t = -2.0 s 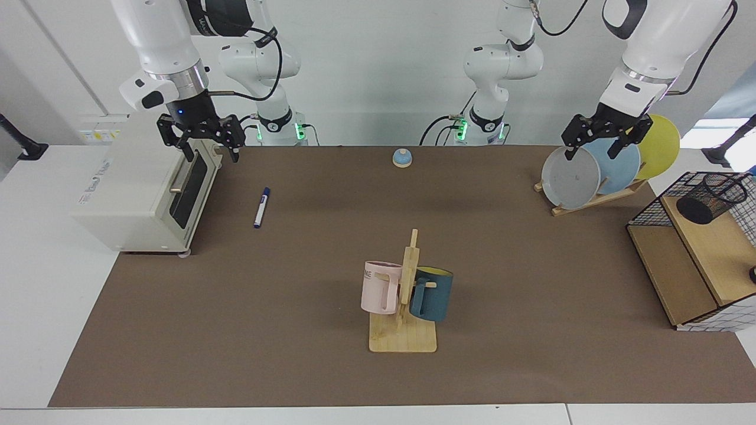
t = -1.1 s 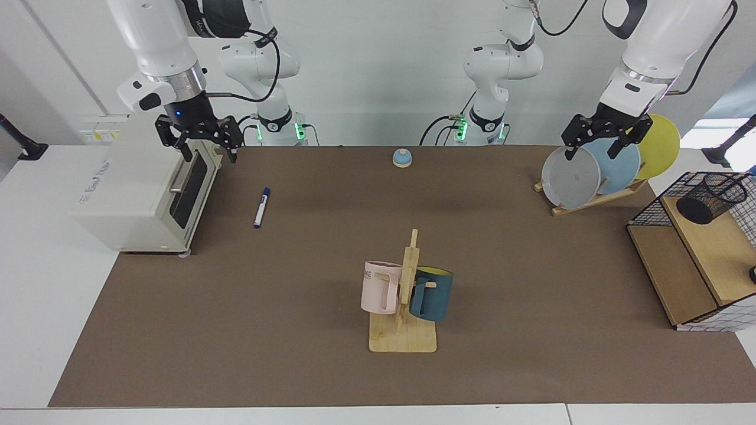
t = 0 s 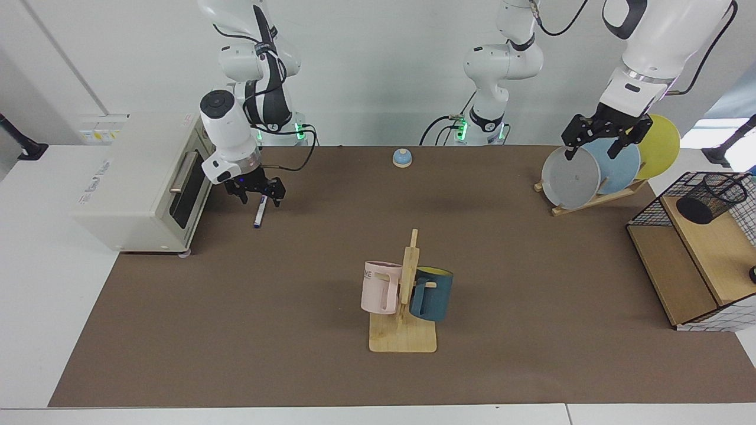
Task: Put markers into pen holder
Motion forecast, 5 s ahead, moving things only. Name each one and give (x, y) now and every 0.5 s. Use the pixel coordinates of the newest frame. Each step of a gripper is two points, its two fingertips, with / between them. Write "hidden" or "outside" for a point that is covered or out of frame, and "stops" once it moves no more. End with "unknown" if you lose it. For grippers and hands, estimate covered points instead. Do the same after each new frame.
white marker with blue cap: (262, 208) (262, 208) (262, 208) (265, 209) (266, 202) (286, 182) (313, 151) (342, 136) (352, 132) (356, 132) (378, 129)
robot's left gripper: (567, 157)/(606, 155) (567, 157)/(606, 155) (567, 157)/(606, 155) (567, 157)/(606, 155) (567, 157)/(606, 155) (567, 157)/(606, 155) (565, 155)/(604, 153) (532, 146)/(572, 149) (485, 138)/(522, 155) (451, 139)/(473, 166) (418, 121)/(425, 149)
robot's right gripper: (245, 203)/(275, 205) (244, 212)/(272, 216) (249, 215)/(271, 218) (257, 219)/(262, 220) (255, 210)/(259, 212) (272, 188)/(275, 192) (294, 154)/(296, 158) (326, 138)/(327, 143) (333, 137)/(334, 141) (336, 136)/(337, 140) (362, 131)/(363, 136)

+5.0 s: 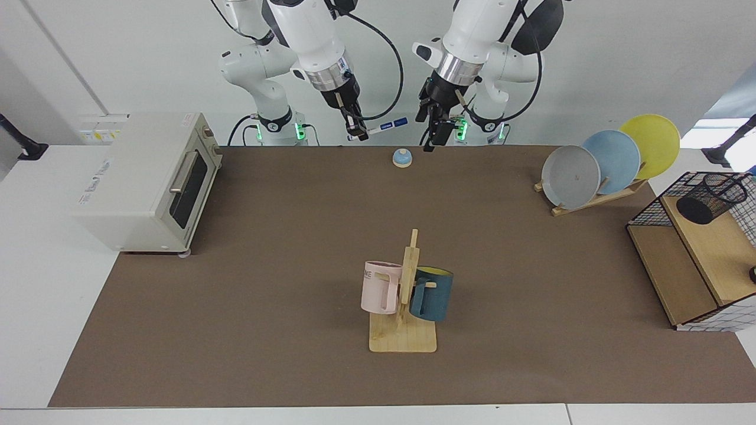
white marker with blue cap: (378, 129) (380, 129) (384, 126) (384, 126) (385, 127) (397, 132) (452, 149) (561, 165) (661, 165) (727, 155) (748, 150)
robot's left gripper: (418, 122)/(426, 150) (414, 107)/(422, 133) (398, 120)/(405, 144) (387, 116)/(393, 137) (393, 126)/(394, 130) (399, 127)/(400, 132) (465, 146)/(468, 151) (579, 162)/(583, 166) (686, 149)/(691, 154) (747, 136)/(752, 142) outside
robot's right gripper: (362, 131)/(362, 136) (363, 132)/(364, 136) (368, 129)/(369, 134) (368, 130)/(369, 134) (369, 129)/(370, 134) (366, 125)/(370, 136) (305, 126)/(329, 143) (237, 149)/(275, 151) (209, 154)/(249, 154) (181, 163)/(222, 167) (180, 163)/(220, 166)

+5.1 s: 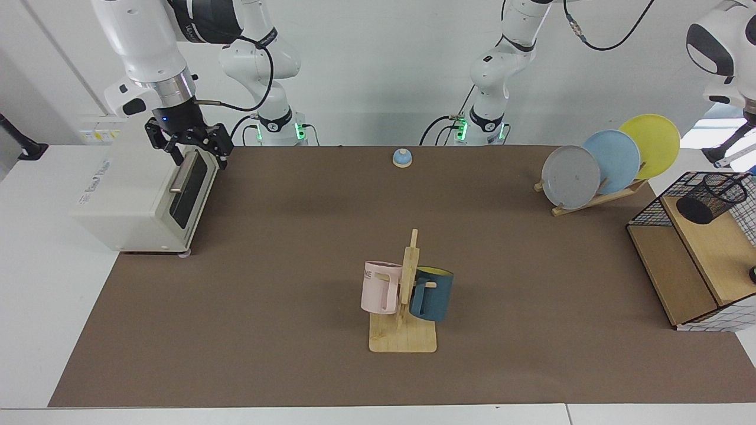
white marker with blue cap: (749, 150) (753, 169) (745, 177) (734, 185) (723, 194) stops
robot's left gripper: outside outside outside (747, 169)/(752, 174) (738, 167)/(755, 186) (728, 168)/outside (634, 190)/(669, 215) (559, 200)/(597, 219) (546, 199)/(586, 210) (554, 189)/(593, 194) (570, 180)/(610, 181)

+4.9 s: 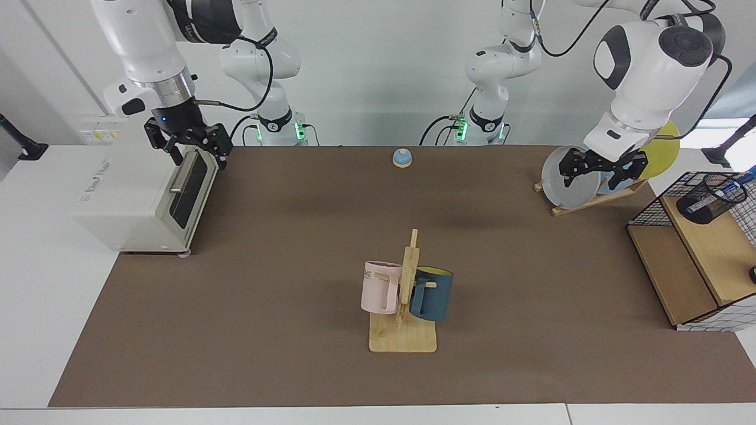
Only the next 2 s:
robot's left gripper: (566, 183)/(606, 185) (573, 168)/(614, 169) (575, 162)/(616, 164) (573, 153)/(614, 155) (565, 156)/(606, 158)

